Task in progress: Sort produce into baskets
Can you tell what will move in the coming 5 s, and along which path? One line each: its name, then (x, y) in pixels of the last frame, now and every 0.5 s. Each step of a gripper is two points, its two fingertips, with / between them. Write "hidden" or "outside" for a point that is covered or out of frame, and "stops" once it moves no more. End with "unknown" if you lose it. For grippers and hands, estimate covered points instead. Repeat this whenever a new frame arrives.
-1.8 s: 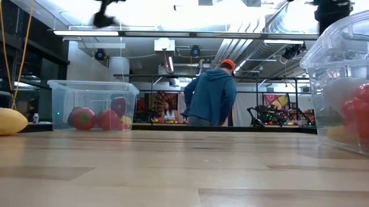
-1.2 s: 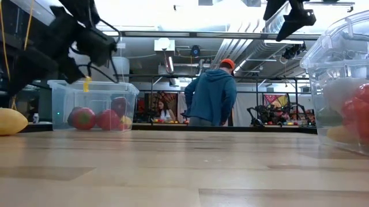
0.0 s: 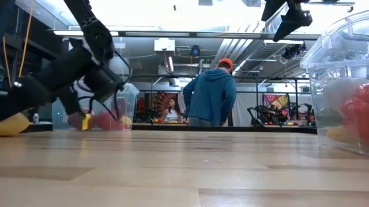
yellow mango: (8, 122) (158, 60) (135, 51) (101, 69) (103, 85) (99, 105) stops
robot's left gripper: (3, 119)/outside (146, 75)/(149, 63) (130, 50)/(138, 48) (90, 69)/(101, 71) (97, 70)/(113, 71) (135, 46)/(151, 35) (137, 66)/(149, 40) (117, 54)/(119, 26) (104, 60)/(100, 31) (101, 66)/(98, 38) (101, 66)/(98, 39)
robot's right gripper: (263, 23)/(274, 42) (263, 24)/(273, 42) (263, 24)/(273, 42) (262, 24)/(273, 42) (261, 23)/(272, 41) (258, 26)/(270, 42) (269, 31)/(280, 45) (258, 9)/(264, 34) outside/(268, 26) outside/(285, 16) (280, 38)/(280, 63)

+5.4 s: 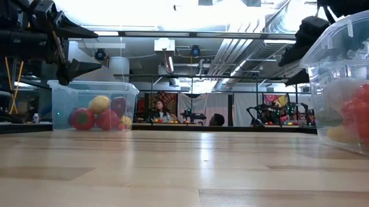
clear plastic bin of vegetables: (344, 84) (344, 84) (348, 83) (350, 82) (353, 81) stops
robot's right gripper: (278, 66)/(284, 84) (289, 72)/(294, 92) (305, 45)/(298, 76) (346, 18)/(325, 63) outside/(292, 28) outside/(275, 7) outside/(278, 24) (277, 69)/(273, 82) (293, 83)/(280, 95) (288, 85)/(282, 101) (287, 80)/(282, 99)

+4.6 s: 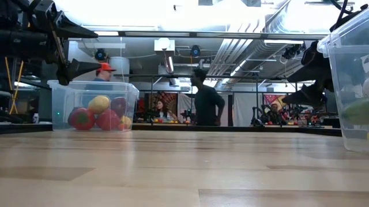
robot's left gripper: (101, 66)/(98, 39) (101, 66)/(98, 39) (100, 57)/(94, 28) (100, 63)/(95, 34) (99, 66)/(96, 38) stops
robot's right gripper: (287, 84)/(283, 102) (289, 68)/(282, 90) (295, 33)/(282, 60) (295, 38)/(283, 64) (299, 36)/(284, 63) (301, 49)/(283, 54) (298, 50)/(281, 57) stops

